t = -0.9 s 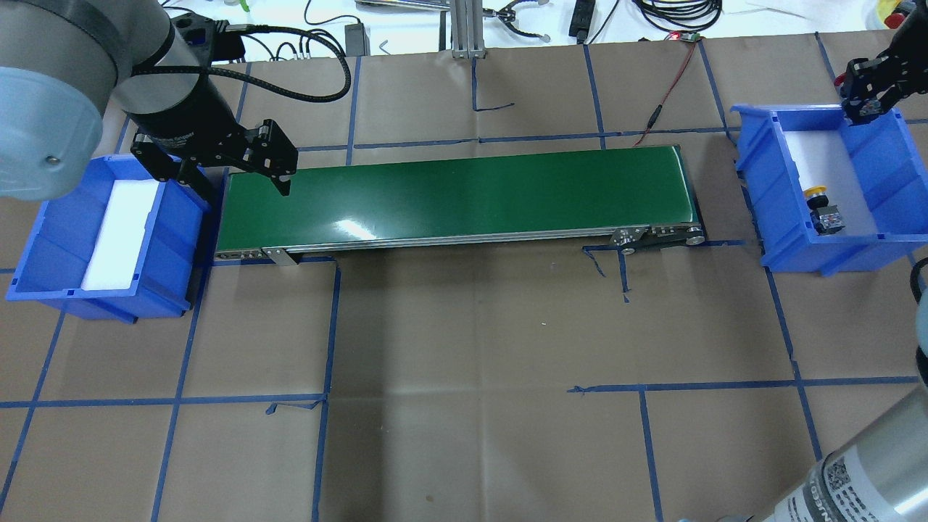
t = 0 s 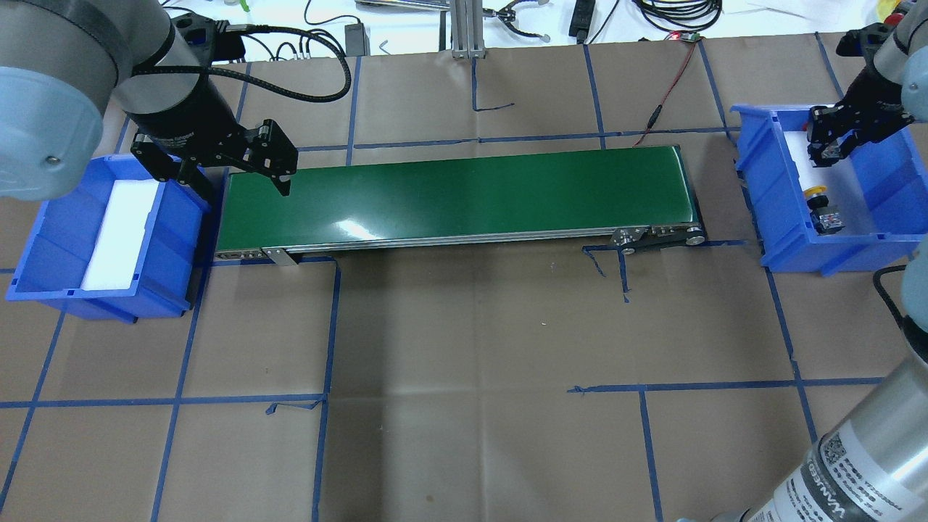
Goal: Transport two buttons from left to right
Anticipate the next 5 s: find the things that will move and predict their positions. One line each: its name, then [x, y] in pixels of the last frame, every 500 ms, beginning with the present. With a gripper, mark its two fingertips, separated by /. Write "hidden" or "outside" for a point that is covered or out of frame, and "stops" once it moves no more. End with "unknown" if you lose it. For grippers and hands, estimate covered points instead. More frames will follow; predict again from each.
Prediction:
robot's right gripper: [817, 152]/[841, 153] [806, 161]/[830, 161] [795, 160]/[832, 160] [801, 135]/[857, 135] [841, 96]/[908, 94] [761, 72]/[832, 70] [621, 105]/[696, 106] [596, 160]/[674, 159] [642, 180]/[723, 183] [643, 177]/[725, 180] [631, 177]/[713, 178]

